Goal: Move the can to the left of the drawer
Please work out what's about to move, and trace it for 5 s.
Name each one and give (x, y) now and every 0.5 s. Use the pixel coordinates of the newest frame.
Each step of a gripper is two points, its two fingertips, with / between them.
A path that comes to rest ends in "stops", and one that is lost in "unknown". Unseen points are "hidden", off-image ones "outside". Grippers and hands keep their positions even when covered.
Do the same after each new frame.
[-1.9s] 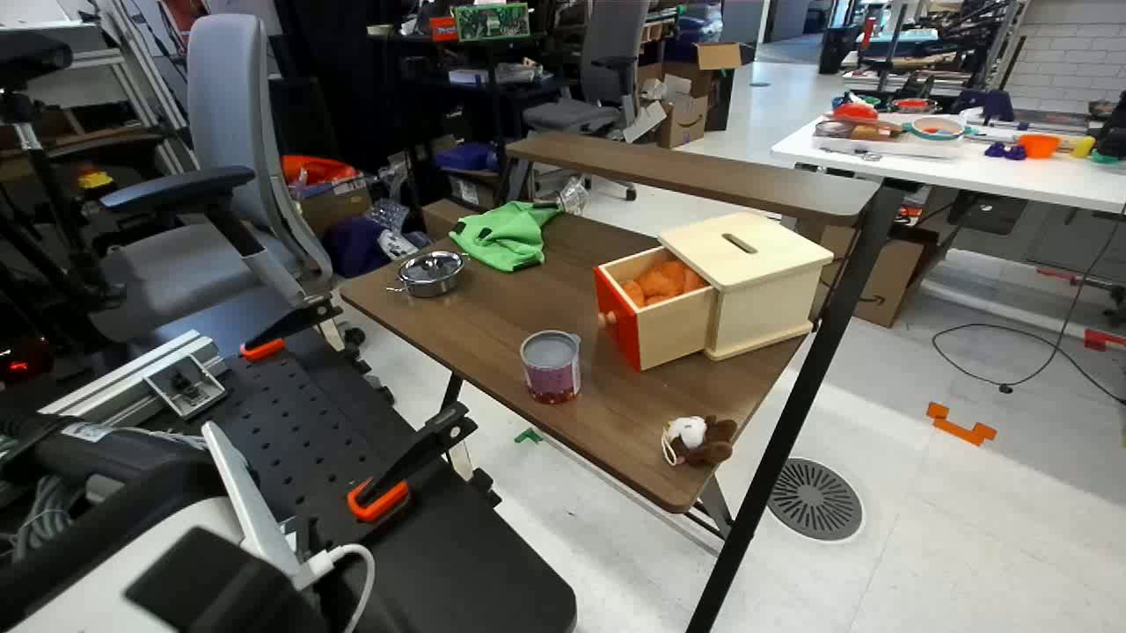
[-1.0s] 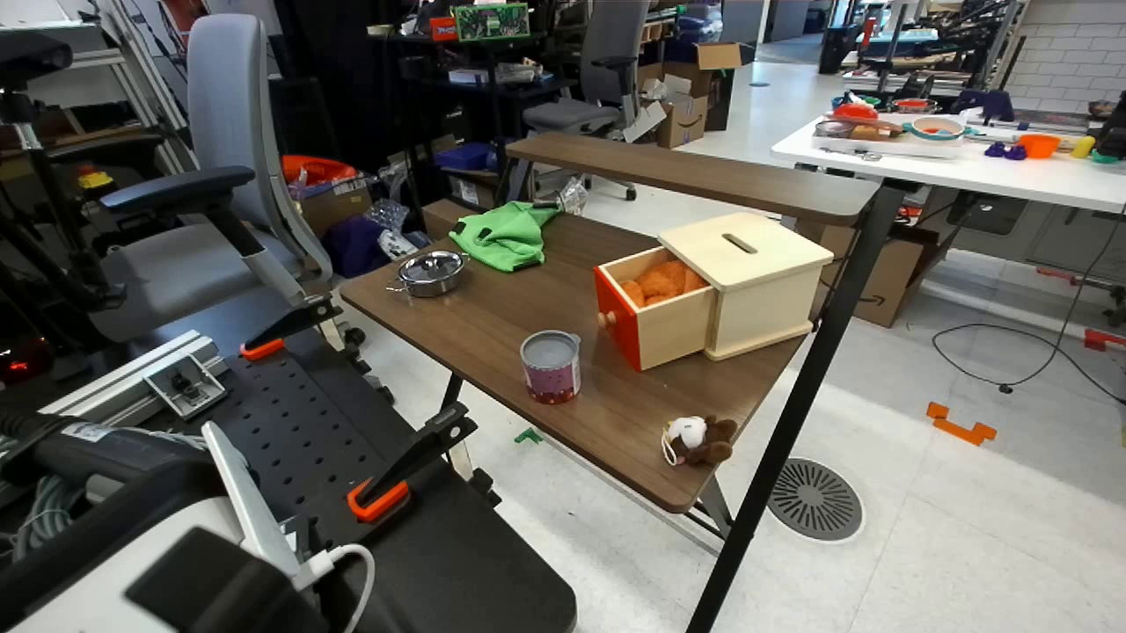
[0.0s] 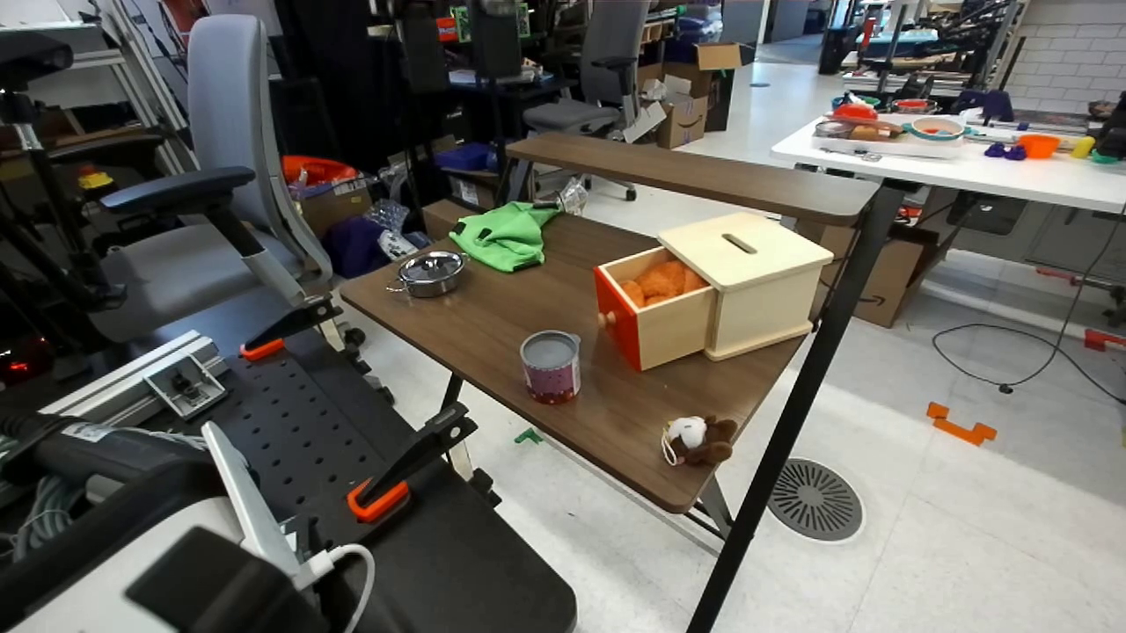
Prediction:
gripper: (497, 71)/(431, 87) (570, 273)/(505, 247) (552, 339)/(502, 305) (554, 342)/(505, 309) (552, 359)/(503, 324) (567, 364)/(519, 330) (573, 377)/(526, 343) (577, 376)/(530, 342) (574, 374)/(526, 341) (571, 372)/(522, 338) (569, 370)/(519, 334)

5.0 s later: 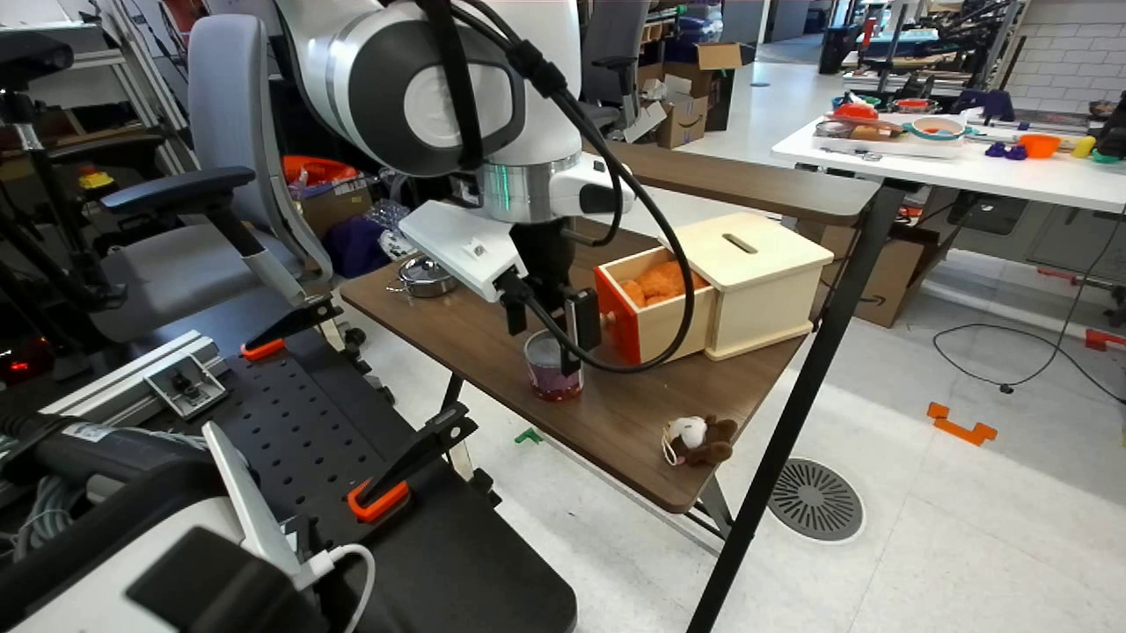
pink and red tin can: (554, 364) (554, 364) (554, 364) (553, 349) (551, 335) (535, 274) (518, 199) (531, 163) (574, 202) (587, 237) (589, 245)
gripper: (569, 370)/(519, 334) (570, 366)/(520, 331) (576, 364)/(526, 329) (577, 376)/(530, 342) (570, 366)/(535, 341) (549, 293)/(515, 270) (529, 203)/(500, 185) (542, 170)/(519, 153) (583, 208)/(564, 191) (597, 244)/(578, 229) (601, 259)/(580, 241)

